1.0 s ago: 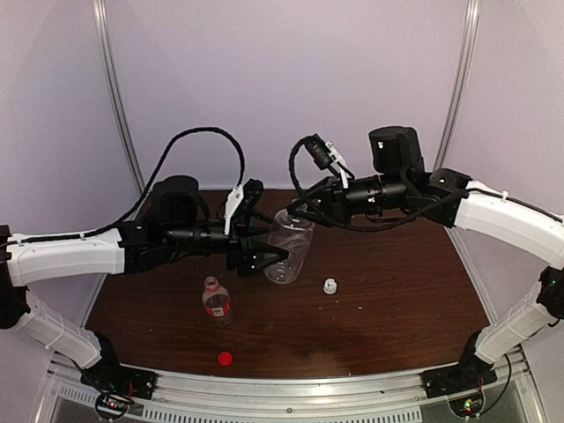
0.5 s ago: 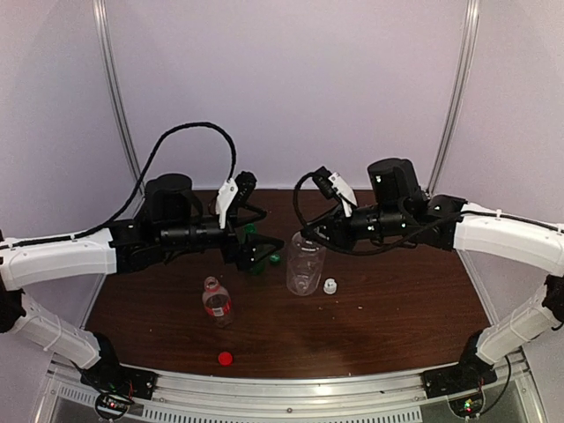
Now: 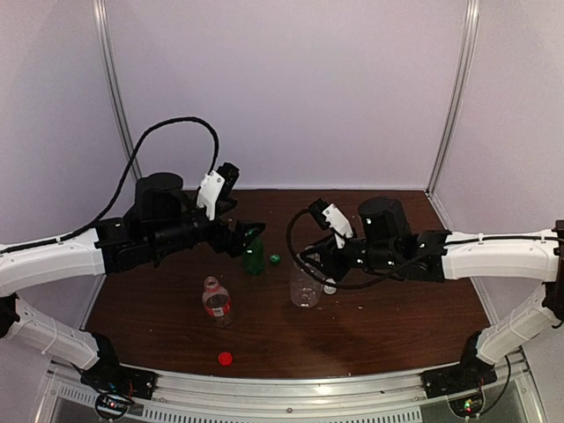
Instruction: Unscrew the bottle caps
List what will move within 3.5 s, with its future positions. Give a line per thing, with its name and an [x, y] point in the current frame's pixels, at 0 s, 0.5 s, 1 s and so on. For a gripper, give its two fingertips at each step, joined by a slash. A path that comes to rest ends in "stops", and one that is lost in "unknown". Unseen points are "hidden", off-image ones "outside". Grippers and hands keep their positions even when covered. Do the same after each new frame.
robot's left gripper: [236, 203]/[264, 226] [231, 203]/[260, 225] [229, 201]/[258, 222] [225, 199]/[255, 220] [207, 197]/[240, 217] [158, 182]/[192, 193] [147, 190]/[179, 201] [142, 197]/[174, 209]
robot's right gripper: [302, 257]/[308, 250] [293, 271]/[300, 264] [290, 274]/[301, 264] [290, 273]/[312, 253] [310, 220]/[340, 204] [360, 188]/[392, 181] [383, 181]/[417, 175] [392, 188]/[426, 182]

